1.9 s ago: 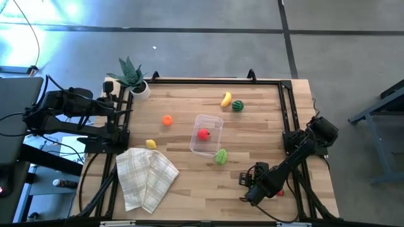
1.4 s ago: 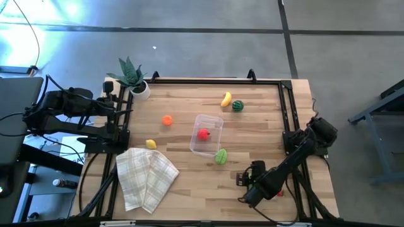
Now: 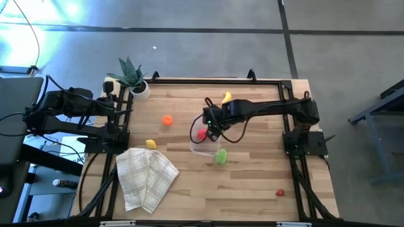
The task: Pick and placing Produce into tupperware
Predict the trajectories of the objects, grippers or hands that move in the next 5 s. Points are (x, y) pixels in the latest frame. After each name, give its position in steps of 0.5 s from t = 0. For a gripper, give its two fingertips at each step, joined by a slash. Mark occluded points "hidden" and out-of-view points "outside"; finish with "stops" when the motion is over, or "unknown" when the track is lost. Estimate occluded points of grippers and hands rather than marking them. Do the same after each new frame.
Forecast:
smooth green toy fruit: hidden hidden (211, 124) (210, 125) (210, 126) (211, 128) (211, 130) stops
robot's right gripper: (214, 131)/(220, 124) (211, 138)/(215, 130) (209, 131)/(214, 124) (208, 130)/(212, 123) (207, 131)/(212, 124) (208, 132)/(213, 126) (208, 135)/(212, 127) (209, 139)/(211, 130) stops

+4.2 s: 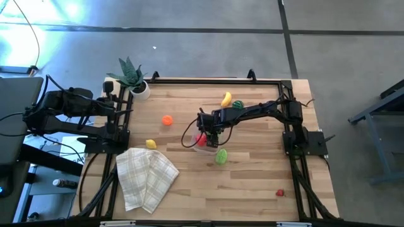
robot's right gripper: (209, 138)/(210, 129) (207, 138)/(209, 128) (207, 139)/(208, 129) (207, 139)/(209, 128) (206, 138)/(209, 125) (204, 132)/(208, 119) (200, 124)/(208, 113) (198, 129)/(205, 120) (196, 125)/(200, 117) (195, 133)/(199, 125) (196, 139)/(199, 131)

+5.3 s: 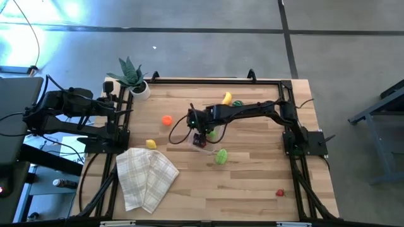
red toy pomegranate: (198, 139) (202, 143) (204, 146) stops
robot's right gripper: (196, 138)/(199, 130) (201, 149)/(203, 139) (209, 155)/(210, 145) (214, 143)/(219, 134) (236, 142)/(246, 137) (252, 170)/(263, 166) (275, 193)/(276, 181) (292, 204)/(289, 191) (286, 198)/(283, 186) (288, 197)/(286, 185) (281, 195)/(280, 185)

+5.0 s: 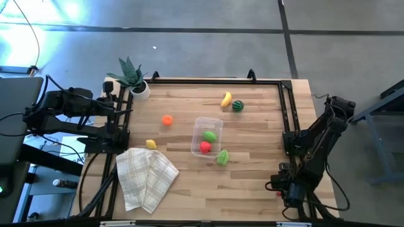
small red toy strawberry: (280, 192) hidden hidden hidden hidden hidden hidden hidden hidden (219, 133) hidden
robot's right gripper: (281, 195)/(280, 185) (279, 198)/(277, 188) (281, 199)/(279, 188) (282, 199)/(280, 188) (282, 198)/(280, 189) (281, 199)/(280, 190) (281, 198)/(280, 192) (281, 198)/(280, 192) (263, 196)/(261, 189) (218, 138)/(219, 131) (198, 137)/(199, 132)

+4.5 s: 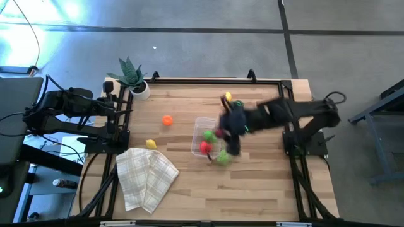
small red toy strawberry: (219, 133) hidden hidden hidden hidden hidden hidden hidden (200, 139) stops
robot's right gripper: (218, 138)/(219, 131) (198, 137)/(199, 132) (204, 140)/(205, 135) (202, 140)/(203, 136) (199, 140)/(199, 135) (199, 142)/(199, 137) (199, 143)/(199, 137) (200, 142)/(201, 136) (211, 142)/(211, 134) (224, 146)/(228, 139) (225, 161)/(230, 157)

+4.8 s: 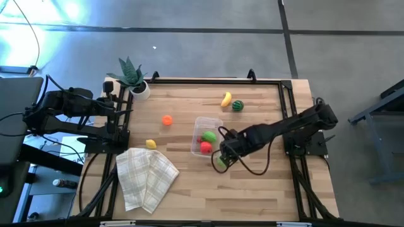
robot's right gripper: (231, 155)/(237, 150) (223, 160)/(229, 157) (222, 157)/(225, 152) (220, 158)/(222, 152) (225, 166)/(227, 159) (227, 170)/(230, 164) (233, 163)/(239, 158) (231, 167)/(238, 164) (229, 166)/(237, 166) (226, 167)/(233, 170) (229, 167)/(237, 171)

